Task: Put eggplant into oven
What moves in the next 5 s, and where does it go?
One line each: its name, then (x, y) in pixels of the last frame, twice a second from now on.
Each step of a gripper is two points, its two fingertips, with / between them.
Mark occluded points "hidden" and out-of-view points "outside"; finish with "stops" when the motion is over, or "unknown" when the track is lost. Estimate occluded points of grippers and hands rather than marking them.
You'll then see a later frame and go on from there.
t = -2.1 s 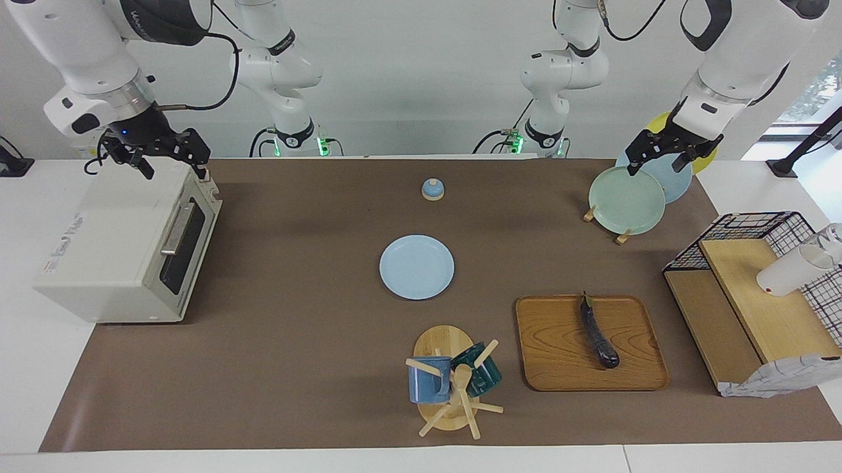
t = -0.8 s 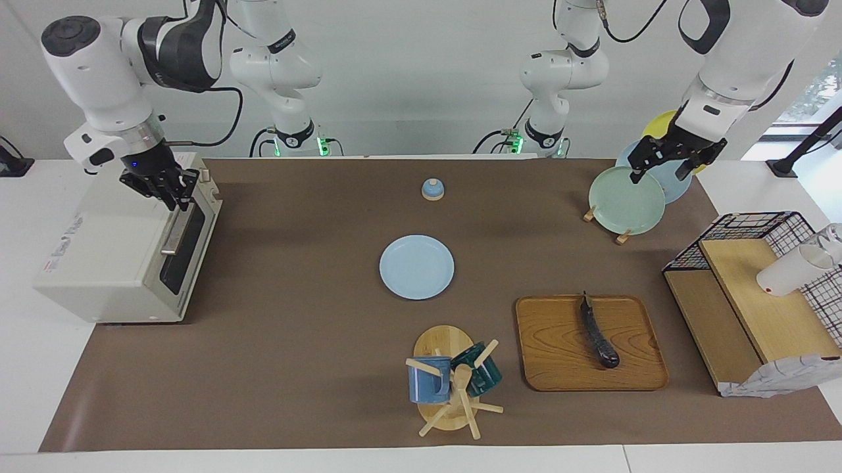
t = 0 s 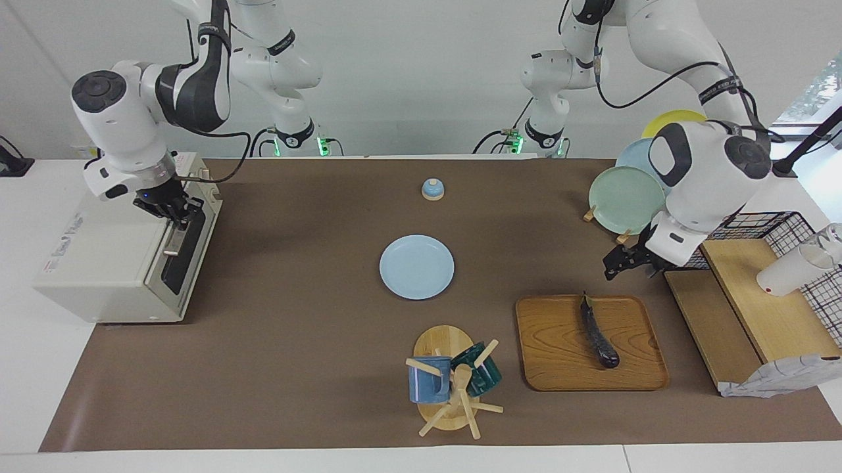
dark purple eggplant: (600, 334) (600, 334) (599, 334) (598, 331) (579, 305) (504, 268) (420, 265) (412, 268) stops
oven door with glass window: (184, 250) (192, 251) (219, 261) (229, 267) stops
robot's left gripper: (613, 274)/(651, 271) (570, 321)/(605, 319) (571, 331)/(606, 330) (582, 332)/(592, 332) (566, 291)/(576, 289) (446, 247)/(456, 246) (414, 267)/(423, 266) (427, 258)/(461, 254) (546, 260)/(583, 258) (603, 266)/(640, 265) (605, 264)/(642, 263)
robot's right gripper: (182, 227)/(182, 227) (224, 239)/(224, 239) (264, 267)/(264, 267) (278, 270)/(279, 270) (237, 219)/(237, 219) (197, 191)/(198, 191) (206, 195)/(206, 195) (207, 194)/(229, 196) (359, 223)/(380, 222) (419, 268)/(439, 266) (436, 264)/(456, 260)

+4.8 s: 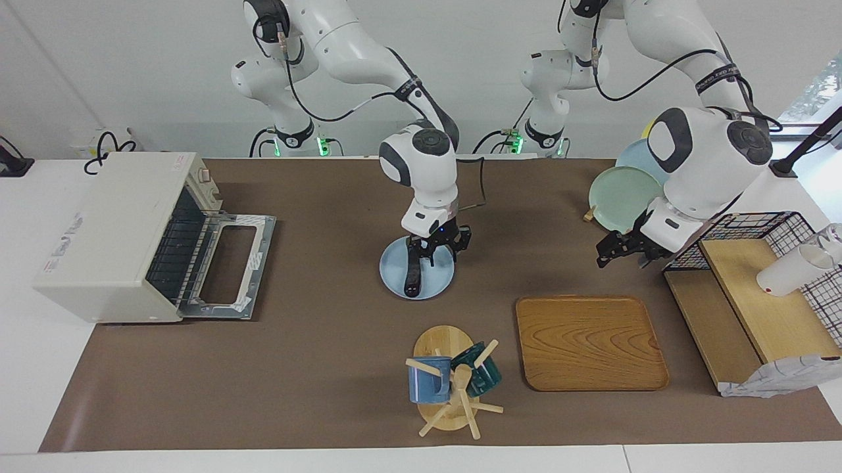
dark purple eggplant: (413, 267) (413, 267) (407, 267) (366, 266) (251, 251) (202, 246) (172, 246) (176, 244) stops
light blue plate: (417, 267) (417, 267) (413, 267) (373, 266) (261, 251) (214, 242) (185, 243) stops
robot's left gripper: (603, 266)/(641, 265) (619, 239)/(660, 239) (631, 182)/(674, 181) stops
robot's right gripper: (431, 265)/(451, 262) (441, 260)/(460, 255) (449, 257)/(451, 257) (413, 257)/(413, 257) (300, 248)/(301, 248) (230, 236)/(231, 236) (220, 242)/(222, 242) (217, 239)/(234, 240) (276, 256)/(277, 256) (274, 265)/(275, 265) (267, 265)/(267, 265)

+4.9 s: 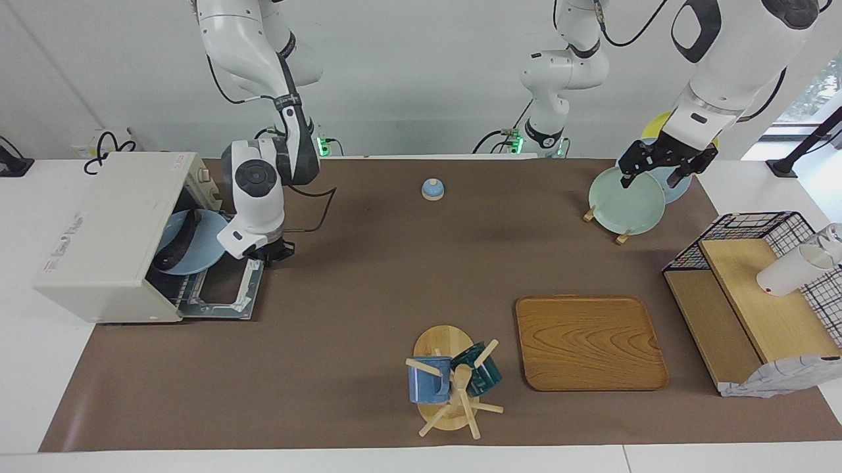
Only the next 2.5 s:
light blue plate: (191, 242) (175, 240) (164, 240) stops
oven door with glass window: (229, 267) (213, 258) (193, 252) (184, 250) stops
robot's right gripper: (267, 265)/(268, 265) (251, 251)/(252, 251) (187, 228)/(190, 228) (167, 188)/(179, 188) (154, 185)/(200, 184) (155, 188)/(203, 188)

